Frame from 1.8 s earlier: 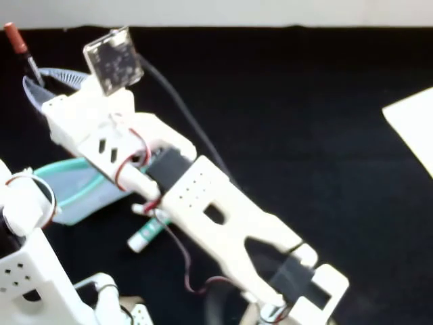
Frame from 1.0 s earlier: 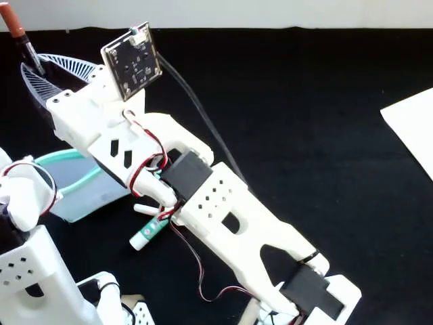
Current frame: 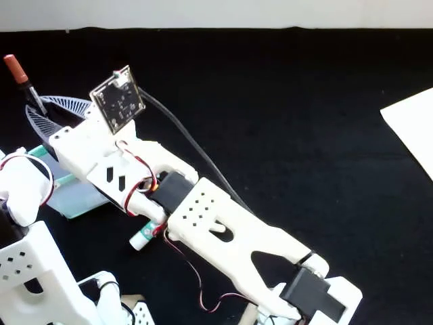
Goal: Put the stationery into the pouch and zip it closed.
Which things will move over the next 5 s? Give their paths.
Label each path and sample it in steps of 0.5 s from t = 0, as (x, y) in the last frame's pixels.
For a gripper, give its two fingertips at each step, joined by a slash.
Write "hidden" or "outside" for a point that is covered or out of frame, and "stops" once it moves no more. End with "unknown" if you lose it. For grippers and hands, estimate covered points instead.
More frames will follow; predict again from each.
black marker with red cap: (28, 89) (58, 143) (87, 197) stops
green and white glue stick: (154, 227) (154, 227) (154, 227) (154, 227) (154, 227) (149, 229) (141, 231) (144, 225) (172, 170) (169, 125) (106, 114)
right gripper: (27, 106)/(41, 97) (57, 92)/(79, 79) (87, 79)/(117, 61) (176, 168)/(197, 153) (186, 214)/(207, 202) (160, 221)/(181, 214) (144, 220)/(162, 222) (146, 209)/(159, 213) (174, 154)/(187, 158) (166, 108)/(184, 105) (93, 97)/(117, 83)

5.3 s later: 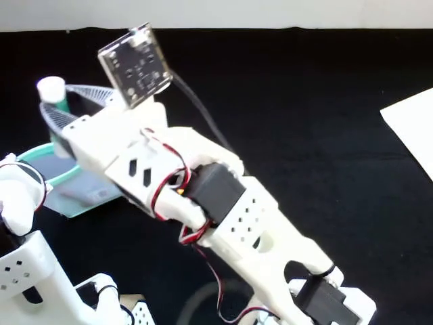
green and white glue stick: (58, 118) (62, 133) (66, 138) (65, 147) (68, 160) (71, 172) (72, 177) stops
orange pen: (190, 194) (190, 194) (190, 194) (190, 194) (190, 194) (190, 194) (190, 194) (191, 187) (160, 146) (109, 86) (62, 63)
right gripper: (41, 104)/(65, 87) (46, 122)/(66, 106) (50, 128)/(69, 113) (82, 143)/(101, 129) (140, 164)/(160, 152) (199, 185)/(219, 176) (215, 203)/(228, 188) (208, 200)/(214, 188) (171, 164)/(179, 157) (113, 114)/(126, 105) (65, 95)/(80, 85)

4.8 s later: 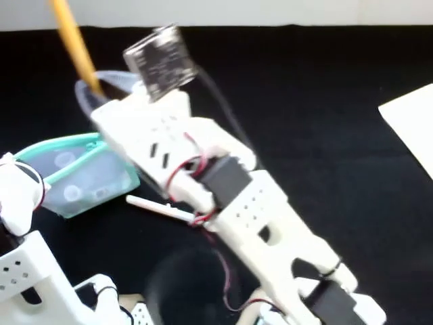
green and white glue stick: (69, 177) (69, 177) (68, 178) (66, 178) (63, 179) (59, 180) stops
orange pen: (78, 49) (39, 83) (23, 113) (37, 138) (60, 160) (82, 183) (91, 192) stops
white pen: (172, 212) (172, 212) hidden hidden hidden (172, 212) (172, 212) (172, 212) (175, 208) (198, 169) (195, 114)
right gripper: (78, 83)/(95, 74) (45, 112)/(59, 102) (30, 136)/(43, 126) (74, 142)/(88, 134) (150, 138)/(167, 131) (226, 134)/(246, 128) (206, 196)/(222, 180) (191, 226)/(201, 210) (190, 221)/(196, 212) (205, 185)/(213, 177) (199, 136)/(210, 130)

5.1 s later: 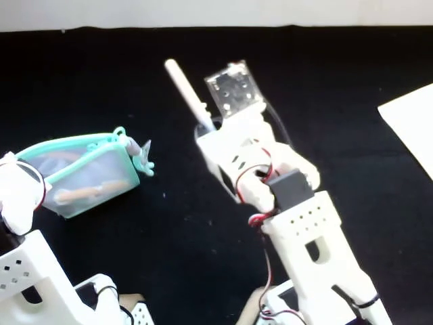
white pen: (195, 104) (161, 82) (76, 80) (28, 131) (32, 139) (35, 137) (112, 145) (116, 163) (101, 172) (110, 166) (105, 177)
mesh pouch with teal trim: (80, 173) (80, 174) (81, 175) (81, 175) (81, 175) (81, 174) (81, 174) (84, 173) (84, 173) (88, 174) (97, 177)
left gripper: (46, 183)/(49, 188) (46, 186)/(49, 192) (46, 186)/(49, 192) (46, 186)/(49, 192) (45, 186)/(49, 191) (47, 183)/(50, 189) (46, 184)/(49, 190) (52, 182)/(56, 187) (53, 183)/(56, 188) (58, 184)/(61, 190) (70, 188)/(72, 193)
right gripper: (198, 127)/(210, 121) (166, 108)/(182, 100) (85, 109)/(101, 99) (31, 147)/(45, 135) (29, 146)/(41, 136) (32, 144)/(43, 134) (118, 156)/(126, 145) (123, 175)/(130, 162) (117, 184)/(122, 172) (132, 180)/(137, 168) (127, 191)/(132, 177)

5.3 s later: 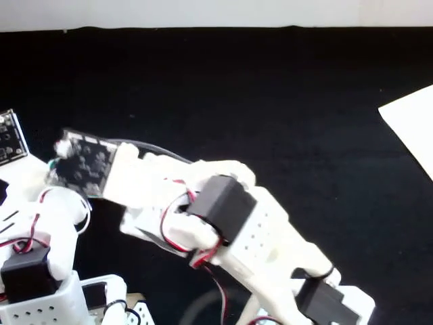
orange pen: hidden (98, 189) (98, 189) (96, 183) (95, 181) (95, 181) (95, 181) (95, 181) (95, 181) (95, 181) hidden
white pen: (101, 183) (119, 183) (140, 272) (132, 286) (129, 292) (129, 292) (129, 292) (138, 279) (155, 241) (165, 218) (157, 217)
mesh pouch with teal trim: (103, 179) (104, 180) (104, 180) (87, 174) (80, 171) stops
left gripper: (77, 190)/(79, 196) (77, 190)/(79, 196) (77, 190)/(79, 196) (61, 189)/(64, 195) (54, 189)/(58, 194) (54, 189)/(58, 194) (54, 189)/(58, 194) (56, 187)/(60, 193) (54, 189)/(58, 194) stops
right gripper: (124, 197)/(129, 181) (112, 156)/(131, 134) (218, 212)/(233, 191) (196, 246)/(208, 226) (180, 268)/(189, 250) (167, 283)/(174, 266) (154, 298)/(159, 282) (156, 290)/(159, 280) (170, 262)/(178, 254) (182, 245)/(190, 238) (183, 244)/(191, 234)

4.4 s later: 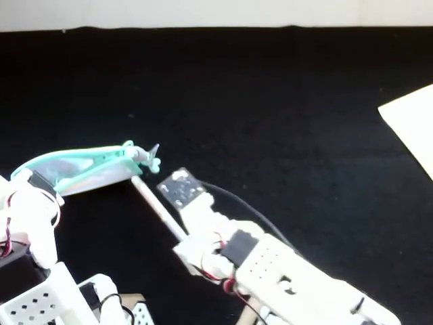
white pen: (166, 219) (158, 218) (150, 216) (142, 215) (139, 214) (136, 213) (149, 204) (146, 207) (136, 204) hidden hidden
mesh pouch with teal trim: (80, 171) (79, 172) (78, 172) (78, 173) (81, 174) (83, 175) (90, 176) (103, 174) (107, 172) (108, 169) (108, 167)
left gripper: (54, 189)/(58, 194) (53, 190)/(58, 195) (53, 191)/(57, 197) (52, 192)/(56, 198) (57, 193)/(61, 198) (61, 194)/(65, 199) (69, 191)/(73, 196) (83, 196)/(87, 201) (88, 198)/(92, 203) (90, 197)/(94, 202) (92, 196)/(96, 200)
right gripper: (181, 245)/(189, 238) (182, 244)/(191, 235) (184, 244)/(192, 232) (185, 243)/(193, 228) (181, 242)/(189, 227) (178, 240)/(185, 226) (187, 233)/(194, 220) (183, 233)/(189, 222) (166, 227)/(173, 217) (141, 215)/(149, 204) (112, 199)/(123, 187)

